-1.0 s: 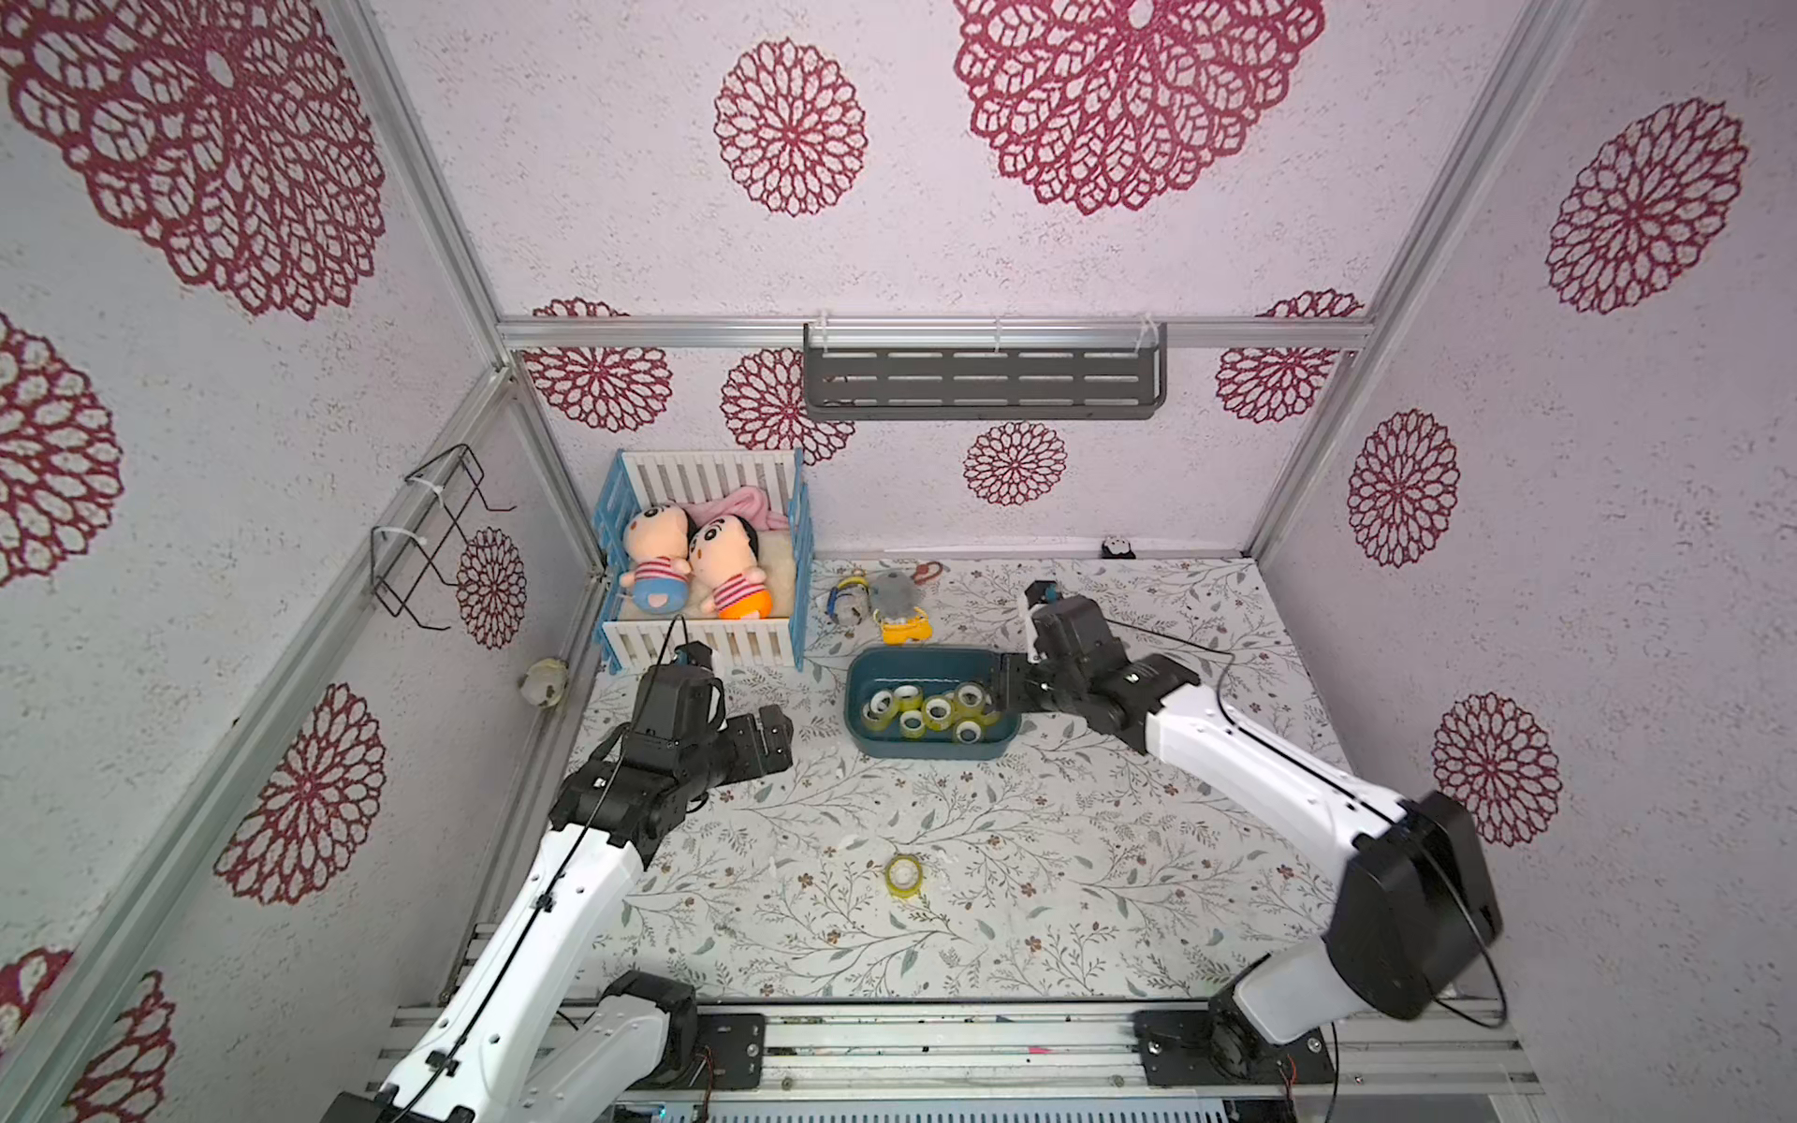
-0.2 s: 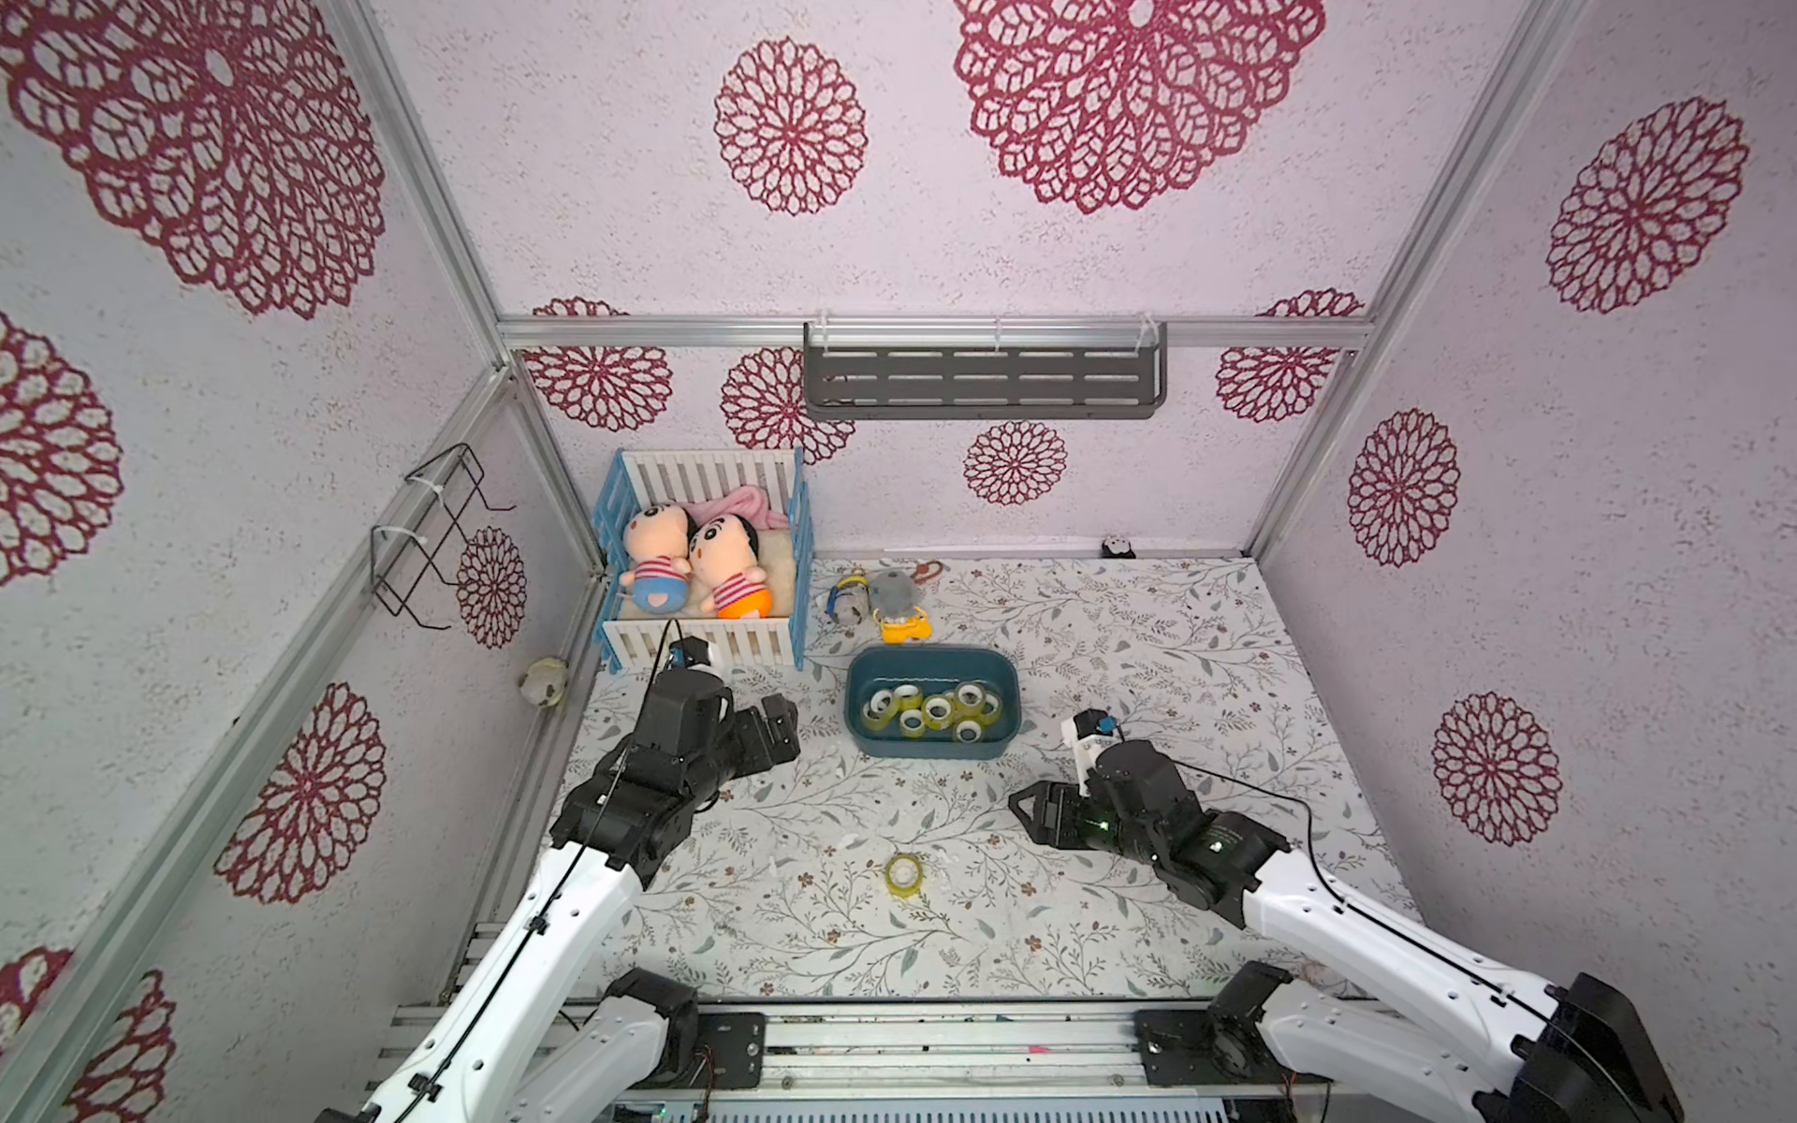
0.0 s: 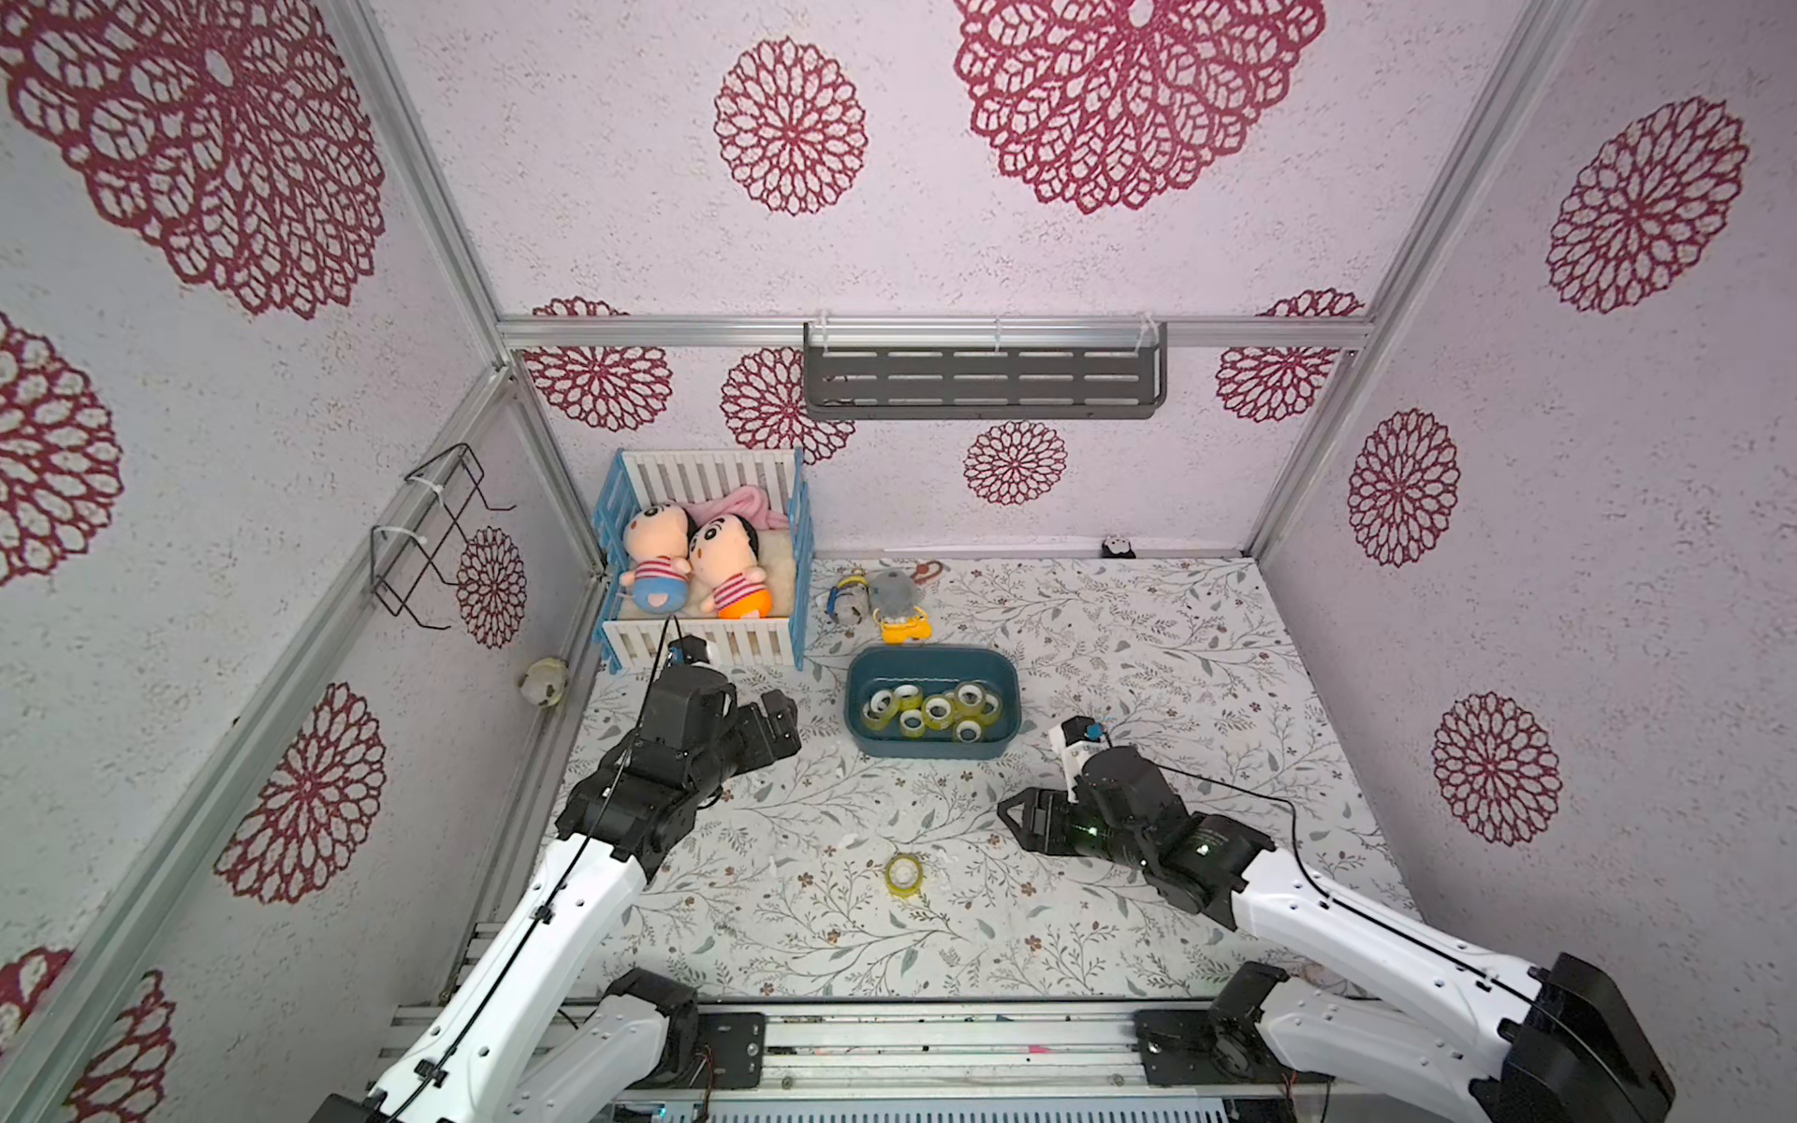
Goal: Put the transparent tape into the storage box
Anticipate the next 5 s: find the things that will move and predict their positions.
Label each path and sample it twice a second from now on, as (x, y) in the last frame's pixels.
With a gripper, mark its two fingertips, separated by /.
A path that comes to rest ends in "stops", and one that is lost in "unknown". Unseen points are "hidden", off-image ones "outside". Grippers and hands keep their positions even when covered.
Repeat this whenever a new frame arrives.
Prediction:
yellowish transparent tape roll: (904, 876) (904, 876) (904, 876) (904, 872) (928, 858) (972, 751) (984, 700) (977, 720) stops
robot's left gripper: (723, 730)/(793, 707) (742, 757)/(809, 728) (736, 769)/(802, 735) (741, 769)/(807, 736) (736, 782)/(803, 752) (777, 733)/(842, 706) (803, 723)/(861, 694) (800, 723)/(859, 694) (779, 731)/(840, 702) (683, 709)/(759, 683) (585, 729)/(662, 696)
robot's right gripper: (997, 813)/(1032, 815) (952, 825)/(989, 825) (913, 882)/(951, 872) (906, 869)/(948, 858) (927, 855)/(936, 853) (1018, 713)/(1027, 715) (989, 708)/(997, 708) (982, 720)/(996, 720) (959, 708)/(1003, 706) (982, 673)/(1050, 667) (1066, 676)/(1139, 673)

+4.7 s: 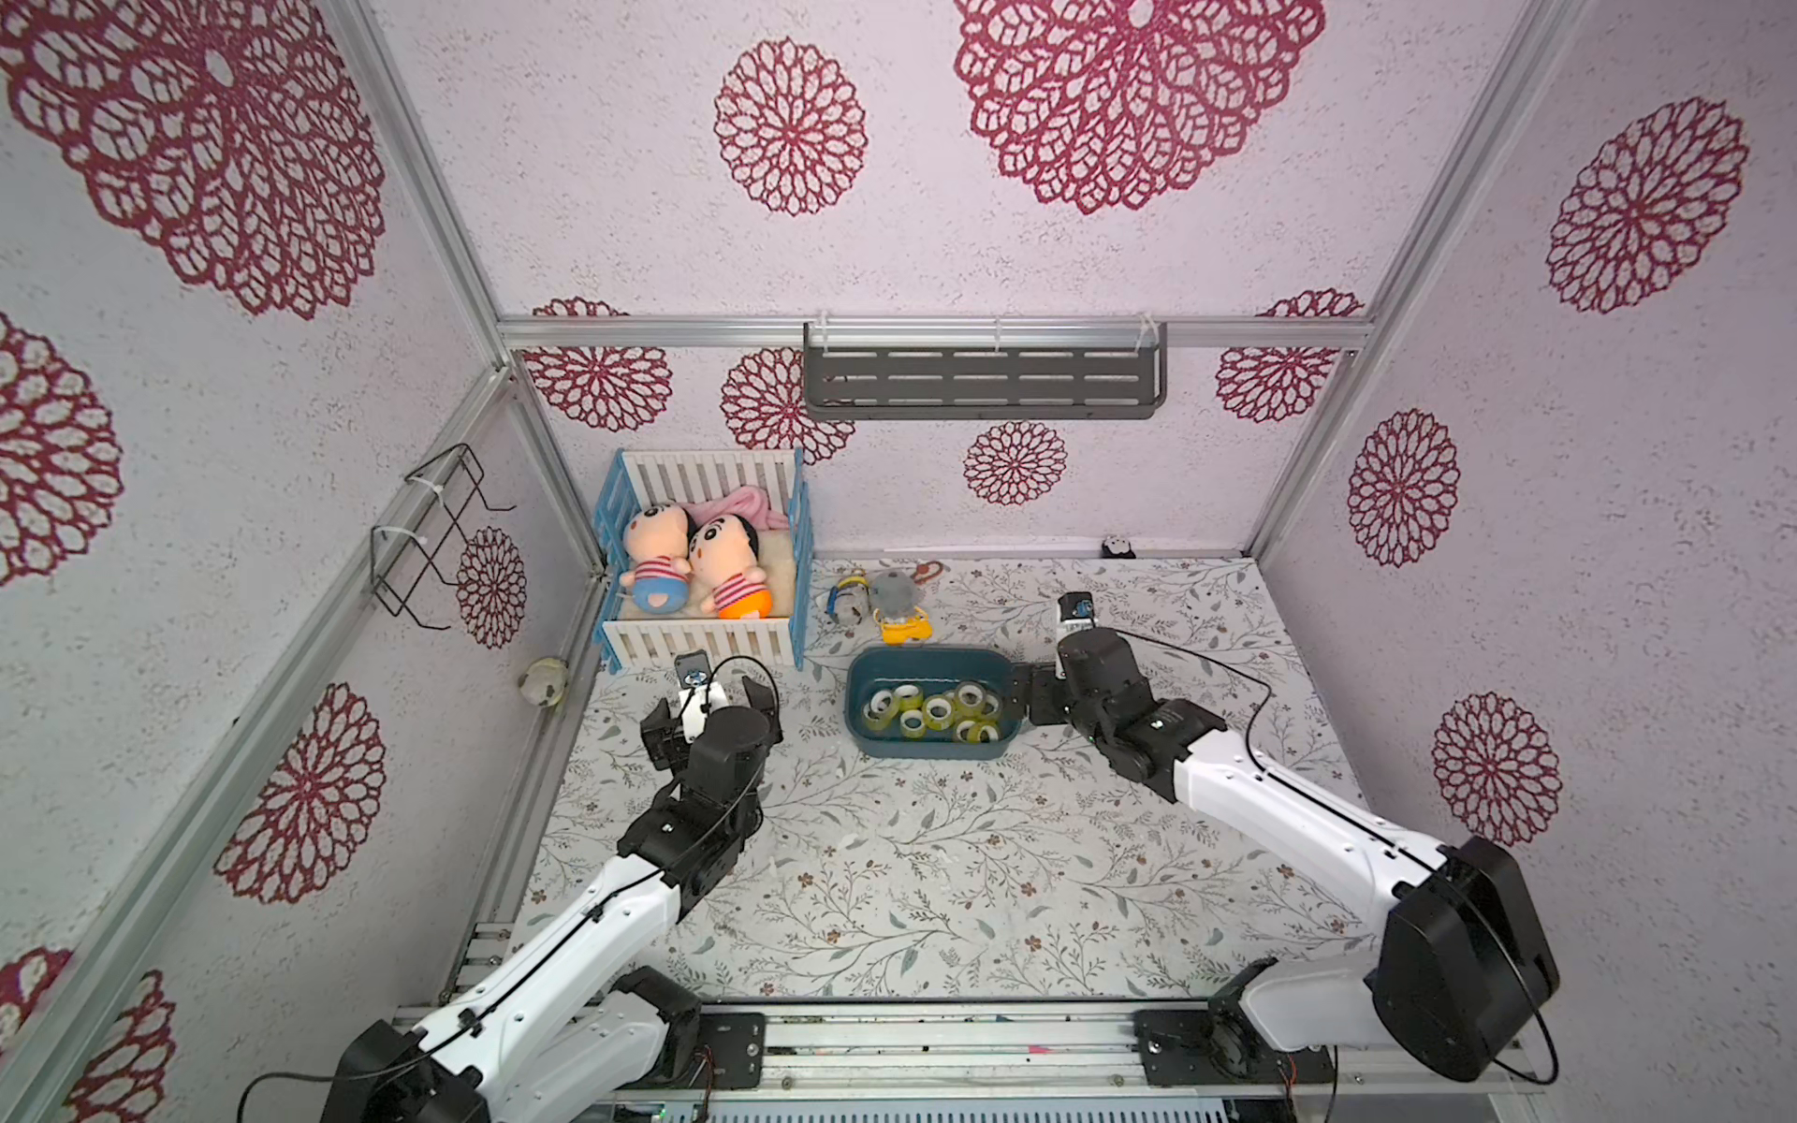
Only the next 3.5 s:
robot's left gripper: (662, 705)/(741, 682) (576, 730)/(652, 699) (596, 723)/(667, 696) (608, 696)/(678, 674) stops
robot's right gripper: (1009, 672)/(1079, 668) (1087, 684)/(1160, 680) (1133, 695)/(1210, 699) (1149, 697)/(1224, 705) (1139, 694)/(1212, 699) stops

